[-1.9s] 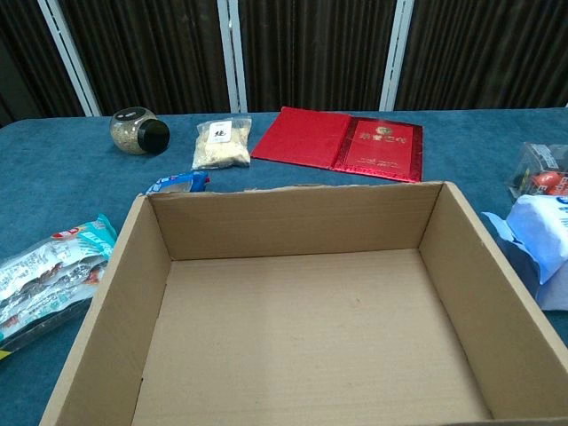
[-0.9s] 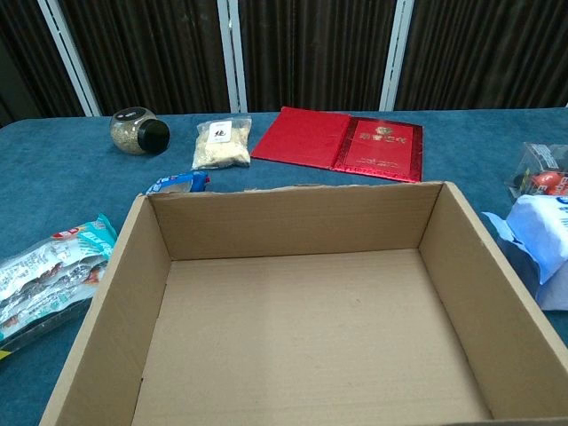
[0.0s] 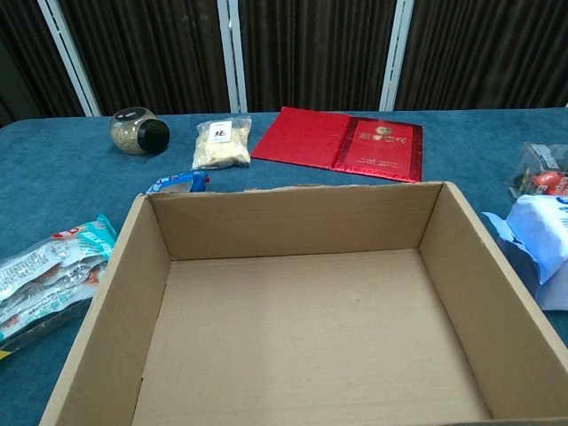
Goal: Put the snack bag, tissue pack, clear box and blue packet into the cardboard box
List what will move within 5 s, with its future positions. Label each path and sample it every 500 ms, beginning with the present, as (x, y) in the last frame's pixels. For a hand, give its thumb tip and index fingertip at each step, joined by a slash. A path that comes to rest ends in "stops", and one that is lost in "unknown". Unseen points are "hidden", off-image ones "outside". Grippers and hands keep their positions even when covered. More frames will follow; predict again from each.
teal snack bag: (50, 284) (53, 281) (56, 257) (46, 154) (69, 73) (250, 231) (203, 237) (172, 241) stops
left hand: outside outside (7, 292)/(62, 224) outside outside (257, 210)/(248, 174) (127, 171)/(93, 112) (27, 150)/(0, 80) outside outside outside

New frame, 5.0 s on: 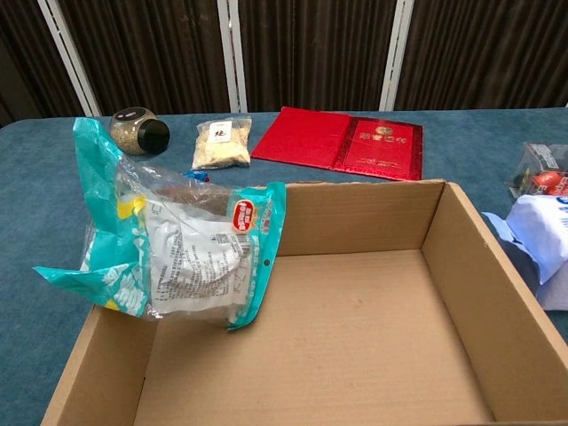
lavender tissue pack: (540, 248) (535, 185) (514, 75) (464, 202) (416, 284) (395, 285) stops
clear box of coffee capsules: (542, 178) hidden (542, 178) hidden (542, 178) (542, 178) (542, 178) (542, 178) (541, 176) (525, 133) (507, 71)
right hand: outside outside outside (555, 248)/(483, 138) (565, 142)/(494, 59) outside outside (566, 195)/(559, 143) (566, 194)/(561, 150) (547, 152)/(546, 103) (549, 82)/(536, 30)

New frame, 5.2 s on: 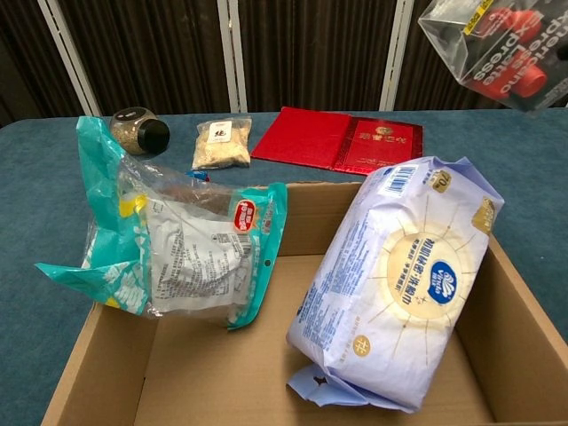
clear box of coffee capsules: (502, 48) (495, 158) (470, 311) (468, 314) (477, 322) (474, 326) stops
blue biscuit packet: (177, 188) (177, 188) (177, 188) (177, 188) (177, 188) (177, 188) (177, 188) (186, 184) (186, 130) (177, 43) (306, 110)
left hand: outside outside outside outside outside (54, 152)/(122, 91) (132, 191)/(192, 152) (166, 192)/(202, 176) (162, 140)/(191, 123) (147, 59)/(182, 31) (248, 127)/(333, 55)
right hand: (558, 53)/(537, 4) (555, 213)/(510, 75) (566, 220)/(424, 126) (566, 142)/(461, 49) outside outside outside outside outside outside outside

